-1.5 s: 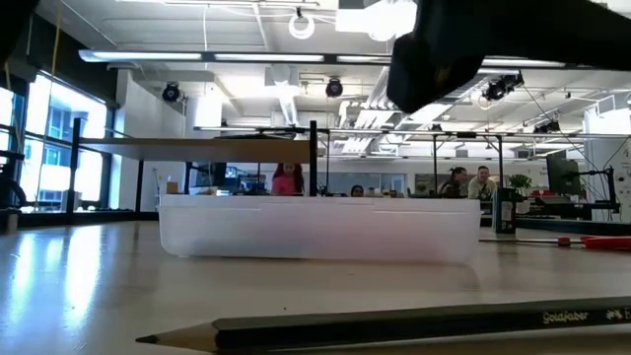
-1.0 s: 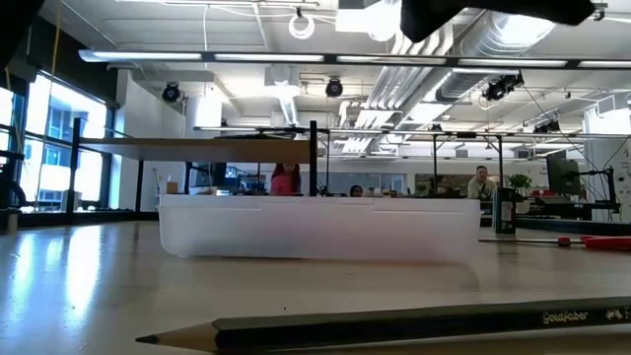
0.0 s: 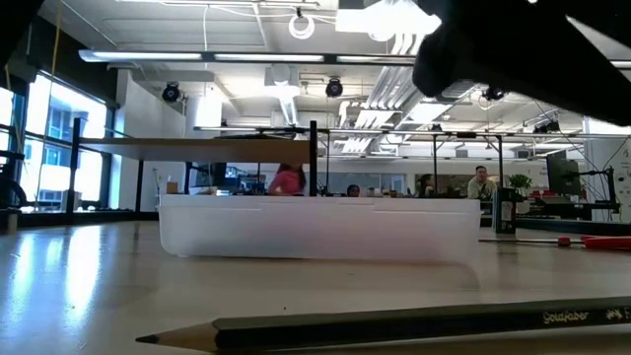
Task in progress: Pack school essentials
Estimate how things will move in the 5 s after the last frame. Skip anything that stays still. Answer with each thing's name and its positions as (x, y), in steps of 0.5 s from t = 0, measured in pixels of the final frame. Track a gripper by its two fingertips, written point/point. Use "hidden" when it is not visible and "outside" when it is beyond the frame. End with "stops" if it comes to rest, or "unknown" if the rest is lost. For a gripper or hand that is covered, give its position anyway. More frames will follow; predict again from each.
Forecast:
dark pencil with red eraser cap: (419, 324) (419, 324) (419, 324) (420, 317) (423, 279) (392, 179) (341, 91) (319, 94) (305, 121) (319, 134) (327, 146)
robot's left gripper: outside outside outside outside outside (546, 186)/(548, 186) (448, 78)/(449, 77) (387, 135)/(387, 135) (386, 125)/(386, 125) (405, 139)/(405, 138) (398, 151)/(399, 150)

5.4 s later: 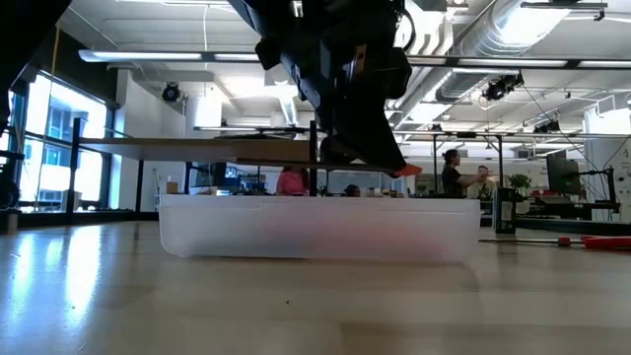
dark pencil with red eraser cap: (324, 166) (327, 200) hidden hidden hidden hidden hidden hidden hidden hidden hidden
robot's left gripper: (397, 169)/(397, 168) (400, 169)/(403, 163) (394, 175)/(404, 160) (416, 100)/(423, 80) (370, 32)/(375, 15) (337, 63)/(342, 47) (333, 95)/(339, 79) stops
robot's right gripper: outside outside outside outside outside (558, 26)/(561, 37) (622, 107)/(622, 120) outside outside outside outside

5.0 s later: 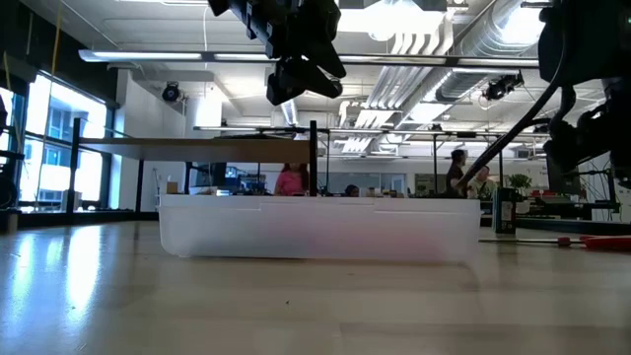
red-handled scissors: (584, 242) (583, 239) (576, 216) (537, 157) (469, 122) (401, 87) (345, 100) (341, 147) (351, 170) (352, 185) (360, 237)
robot's left gripper: (335, 94)/(341, 78) (331, 97)/(337, 82) (300, 88)/(306, 75) (267, 71)/(271, 59) (247, 115)/(250, 106) (232, 128)/(235, 123) stops
robot's right gripper: outside outside outside (567, 148)/(567, 148) (466, 97)/(466, 97) (406, 65)/(406, 65) (366, 92)/(366, 92) (388, 164)/(388, 164) (405, 169)/(404, 170) (395, 175)/(395, 178) (385, 168)/(386, 182)

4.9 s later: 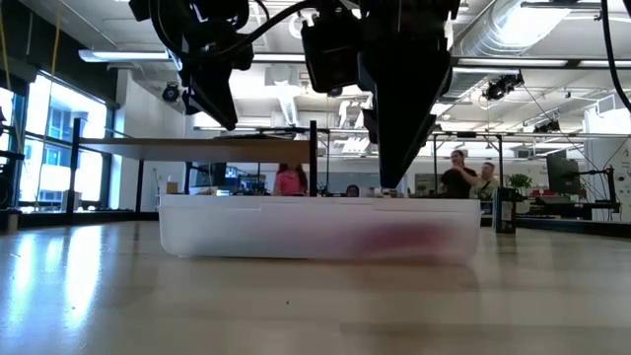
green and yellow crayon box: (504, 211) (504, 211) (504, 211) (504, 211) (504, 211) (504, 211) (504, 211) (504, 211) (504, 210) (505, 210) (471, 172)
robot's right gripper: (388, 174)/(389, 187) (378, 141)/(382, 151) (384, 86)/(391, 91) (430, 59)/(438, 62) (460, 97)/(470, 98) (460, 133)/(473, 135) (479, 155)/(508, 158) (484, 176)/(516, 179) (488, 198)/(519, 203) (499, 200)/(509, 202) (477, 185)/(485, 187)

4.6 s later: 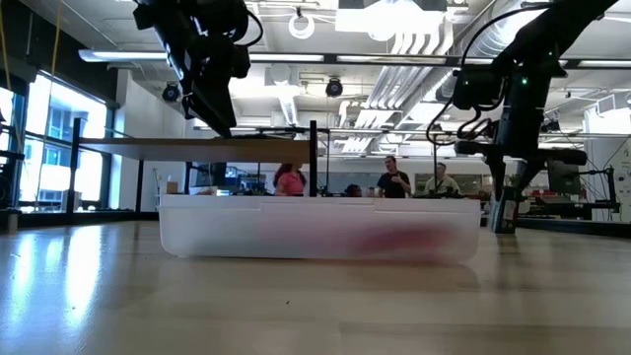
green and yellow crayon box: (505, 210) (463, 163) (421, 115) (380, 68) hidden hidden hidden hidden hidden hidden (352, 148)
robot's left gripper: (226, 136)/(231, 126) (226, 136)/(232, 126) (218, 138)/(224, 127) (213, 128)/(213, 112) (196, 112)/(188, 89) (168, 98)/(156, 67) (170, 95)/(167, 63) (175, 92)/(177, 58) (181, 97)/(184, 66) (183, 98)/(186, 68) (185, 100)/(189, 71)
robot's right gripper: (499, 200)/(508, 202) (469, 176)/(477, 178) (427, 123)/(434, 127) (386, 60)/(392, 68) outside outside outside outside (377, 4)/(378, 11) (376, 99)/(376, 100) (370, 137)/(370, 134)

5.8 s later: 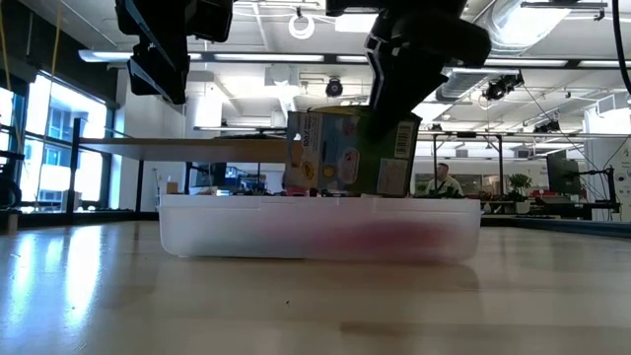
green and yellow crayon box: (352, 151) (350, 160) (351, 168) (373, 180) (383, 185) (388, 194) (385, 204) (379, 206) stops
robot's left gripper: (185, 100)/(189, 72) (186, 100)/(189, 71) (186, 100)/(189, 71) (186, 100)/(189, 71) (186, 100)/(188, 71) (186, 100)/(188, 71) (190, 98)/(192, 69) (191, 98)/(190, 70) (185, 102)/(177, 76) (181, 107)/(170, 83) (196, 122)/(190, 98)
robot's right gripper: (372, 141)/(370, 138) (371, 146)/(370, 143) (371, 153)/(368, 147) (382, 158)/(379, 155) (397, 152)/(395, 159) (386, 168)/(385, 178) (358, 187)/(364, 194) (344, 173)/(353, 182) (342, 160)/(355, 170) (363, 112)/(376, 118) (388, 62)/(399, 68)

